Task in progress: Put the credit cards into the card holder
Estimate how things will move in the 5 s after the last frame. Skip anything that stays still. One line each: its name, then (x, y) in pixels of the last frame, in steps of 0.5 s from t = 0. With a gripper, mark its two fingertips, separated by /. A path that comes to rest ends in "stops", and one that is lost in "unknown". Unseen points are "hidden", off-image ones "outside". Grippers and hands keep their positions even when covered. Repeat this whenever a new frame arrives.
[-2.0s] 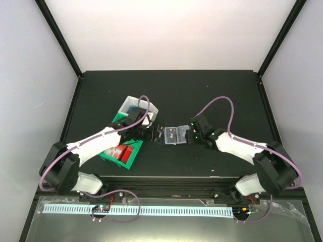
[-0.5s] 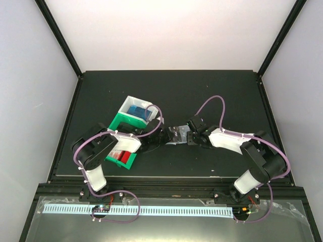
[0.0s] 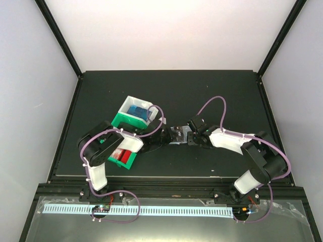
black VIP credit card: (177, 133) (180, 134) (182, 134) (182, 134) (184, 133) (185, 133) (186, 133) (186, 134) stops
left gripper: (176, 134)/(176, 136) (179, 135)/(179, 137) (180, 135)/(180, 137) (181, 135)/(181, 137) (182, 134)/(182, 136) (183, 134)/(183, 136) (187, 134)/(187, 136) (189, 133)/(189, 135) (190, 133)/(190, 135) (183, 129)/(183, 131) (160, 143)/(160, 145)

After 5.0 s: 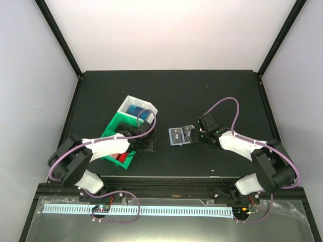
black card holder: (182, 135) (182, 135) (183, 135) (180, 135) (174, 135) (174, 134) (175, 134) (175, 134) (178, 133) stops
black VIP credit card: (188, 134) (189, 132) (190, 131) (187, 132) (180, 134) (179, 132) (181, 134) (182, 133) (184, 131) stops
green and white card bins: (127, 132) (120, 129) stops
left gripper: (159, 144)/(159, 146) (157, 141)/(157, 143) (159, 140)/(159, 142) (162, 139)/(162, 141) (166, 137)/(166, 139) (169, 133)/(169, 135) (169, 133)/(169, 135) (165, 133)/(165, 135) stops
right gripper: (190, 135)/(190, 137) (192, 134)/(192, 136) (195, 132)/(195, 135) (193, 134)/(193, 136) (187, 136)/(187, 138) (184, 134)/(184, 137) (186, 134)/(186, 136) (186, 133)/(186, 136) (187, 131)/(188, 134) (187, 129)/(188, 131) (184, 129)/(185, 132)

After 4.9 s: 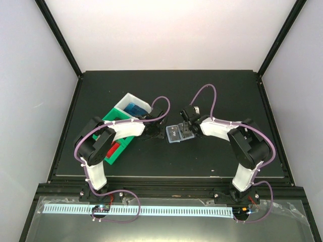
black card holder: (180, 133) (180, 133) (184, 132) (183, 132) (180, 132) (175, 133) (172, 133) stops
right gripper: (184, 130)/(185, 132) (187, 129)/(188, 131) (189, 130)/(190, 132) (188, 128)/(189, 131) (184, 125)/(185, 128) (175, 124)/(175, 126) (168, 124)/(168, 127) (168, 122)/(169, 128) (170, 124)/(172, 129) (171, 128)/(172, 131) (170, 130)/(171, 133)

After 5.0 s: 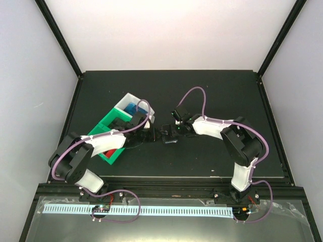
black card holder: (170, 134) (168, 134) (167, 135) (167, 134) (167, 133) (167, 133) (173, 128) (191, 132) (185, 142) (175, 143) (182, 143)
left gripper: (161, 134)/(161, 136) (162, 137)/(162, 139) (161, 137)/(161, 139) (161, 137)/(161, 139) (161, 136)/(161, 138) (160, 136)/(160, 138) (160, 137)/(160, 139) (155, 134)/(155, 136) (147, 131)/(147, 133) (146, 132)/(146, 134) (155, 138)/(155, 140)
right gripper: (170, 130)/(171, 133) (172, 131)/(173, 134) (174, 134)/(174, 137) (173, 135)/(173, 138) (165, 137)/(165, 140) (166, 137)/(166, 139) (171, 131)/(172, 135) (189, 136)/(190, 138) (182, 146)/(184, 148) (171, 147)/(173, 149) (178, 144)/(180, 146)

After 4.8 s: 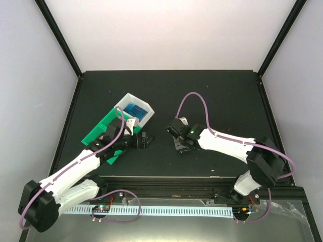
left gripper: (153, 137)/(153, 139) (158, 139)/(158, 141) (160, 140)/(160, 142) (160, 140)/(160, 142) (161, 140)/(161, 142) (162, 141)/(162, 143) (170, 143)/(170, 145) (174, 141)/(174, 144) (177, 140)/(177, 143) stops
right gripper: (178, 144)/(180, 146) (179, 143)/(181, 145) (179, 143)/(181, 145) (178, 143)/(180, 145) (178, 143)/(180, 145) (179, 143)/(181, 145) (184, 141)/(185, 144) (186, 140)/(186, 143) (186, 140)/(187, 142) (185, 140)/(185, 143) (184, 140)/(184, 143)

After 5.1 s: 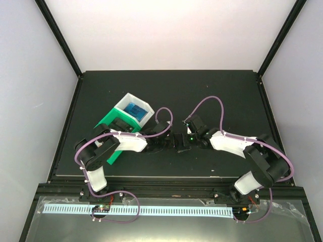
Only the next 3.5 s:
left gripper: (178, 140)/(178, 143) (179, 139)/(179, 142) (179, 139)/(179, 142) (180, 139)/(180, 142) (179, 137)/(179, 140) (168, 128)/(168, 133) (130, 121)/(130, 135) (82, 123)/(100, 128)
right gripper: (184, 140)/(184, 143) (185, 140)/(185, 143) (186, 141)/(186, 144) (187, 143)/(187, 146) (188, 141)/(188, 145) (196, 125)/(195, 136) (232, 122)/(229, 136) (249, 129)/(246, 148)

